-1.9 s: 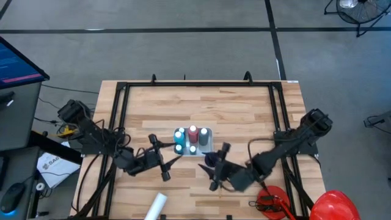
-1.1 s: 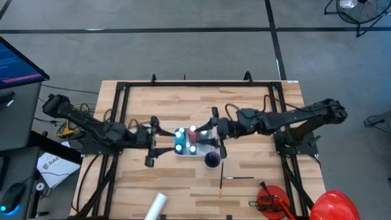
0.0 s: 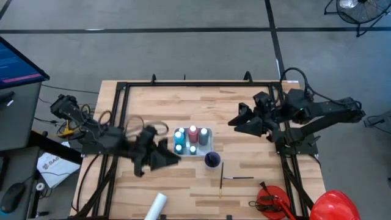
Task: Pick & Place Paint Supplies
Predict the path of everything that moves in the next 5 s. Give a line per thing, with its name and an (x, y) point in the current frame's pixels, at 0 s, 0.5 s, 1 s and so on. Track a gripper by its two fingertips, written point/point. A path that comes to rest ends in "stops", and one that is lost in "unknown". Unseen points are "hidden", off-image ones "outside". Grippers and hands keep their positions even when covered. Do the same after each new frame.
large white paint bottle: (155, 209) (155, 209) (155, 209) (155, 209) (155, 209) (155, 209) (155, 209) (156, 206) (158, 203) (176, 174) (182, 147)
robot's left gripper: (182, 158)/(179, 161) (174, 190)/(174, 192) outside outside outside (141, 215)/(153, 219) (144, 216)/(156, 219) (146, 219)/outside (151, 209)/(158, 214) (175, 184)/(179, 188) (186, 149)/(187, 154)
robot's right gripper: (233, 130)/(228, 125) (229, 131)/(226, 127) (222, 137)/(220, 133) (216, 151)/(214, 146) (214, 151)/(212, 146) (214, 150)/(212, 146) (214, 150)/(213, 146) (214, 150)/(213, 146) (214, 151)/(213, 146) (214, 151)/(213, 146) (212, 128)/(209, 124)

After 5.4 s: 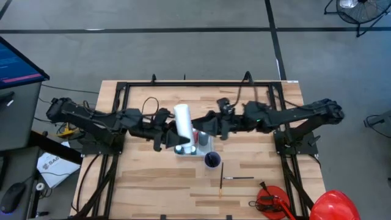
large white paint bottle: (184, 127) (183, 133) (183, 136) (183, 138) (184, 139) (190, 145) (193, 137) (196, 130) (194, 122) stops
robot's left gripper: (193, 137)/(191, 141) (191, 143)/(189, 146) (191, 145)/(188, 149) (190, 146)/(187, 150) (187, 147)/(182, 152) (166, 136)/(157, 146) (172, 140)/(171, 153) (181, 130)/(182, 135) (187, 127)/(189, 134) (189, 126)/(192, 135) (197, 130)/(198, 138)
robot's right gripper: (192, 125)/(191, 122) (177, 120)/(176, 115) (175, 127)/(173, 122) (176, 130)/(174, 126) (176, 130)/(175, 127) (180, 125)/(179, 126) (180, 122)/(181, 125) (182, 113)/(185, 117) (182, 110)/(184, 115) stops

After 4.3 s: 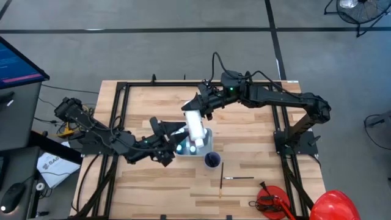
large white paint bottle: (194, 123) (194, 123) (194, 123) (192, 123) (188, 124) (183, 124) (169, 131) (178, 149) (182, 152) (185, 155) (187, 154)
robot's left gripper: (187, 123)/(190, 131) (193, 129)/(195, 137) (201, 128)/(201, 136) (201, 126)/(202, 133) (195, 127)/(197, 133) (186, 128)/(190, 135) (170, 125)/(174, 135) (180, 142)/(177, 151) (188, 148)/(186, 157) (190, 146)/(188, 155) (191, 147)/(189, 155)
robot's right gripper: (181, 109)/(184, 114) (181, 109)/(183, 113) (182, 110)/(184, 114) (181, 108)/(184, 112) (180, 96)/(181, 100) (184, 82)/(183, 86) (199, 94)/(195, 85) (202, 145)/(196, 132) (199, 163)/(196, 150) (197, 164)/(195, 150) (184, 174)/(185, 160)

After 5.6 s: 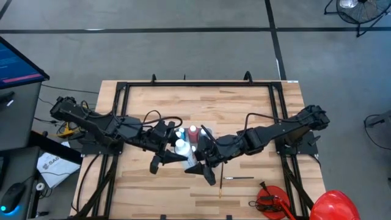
large white paint bottle: (186, 155) (186, 161) (186, 158) (185, 153) (184, 147) (183, 143) (183, 142) (183, 143) (183, 152) (184, 156) (184, 156)
robot's left gripper: (191, 149)/(188, 158) (181, 158)/(175, 171) (185, 152)/(180, 165) (191, 150)/(187, 163) (193, 144)/(190, 154) (192, 143)/(190, 154) (192, 143)/(190, 152) (192, 146)/(191, 152) (191, 154)/(189, 161) (189, 159)/(187, 166) (190, 159)/(187, 165)
robot's right gripper: (185, 172)/(185, 164) (190, 174)/(190, 166) (189, 172)/(190, 164) (188, 168)/(189, 161) (184, 165)/(185, 157) (181, 160)/(182, 153) (181, 160)/(183, 153) (181, 163)/(183, 152) (188, 159)/(190, 149) (194, 155)/(195, 144) (191, 157)/(192, 145)

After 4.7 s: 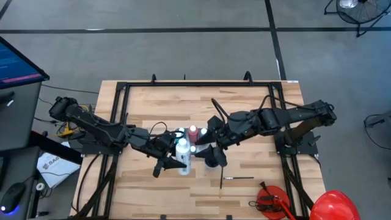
large white paint bottle: (184, 156) (184, 156) (185, 156) (185, 156) (186, 155) (189, 154) (204, 147) (206, 146) stops
robot's left gripper: (190, 159)/(187, 165) (190, 159)/(187, 165) (190, 160)/(188, 167) (190, 159)/(189, 166) (191, 159)/(189, 165) (190, 158)/(188, 168) (186, 146)/(185, 157) (184, 138)/(184, 148) stops
robot's right gripper: (195, 156)/(195, 145) (187, 158)/(188, 147) (183, 156)/(184, 145) (181, 158)/(182, 148) (178, 156)/(180, 148) (182, 154)/(184, 147) (199, 142)/(204, 136) (198, 144)/(204, 139) (201, 138)/(207, 134) stops

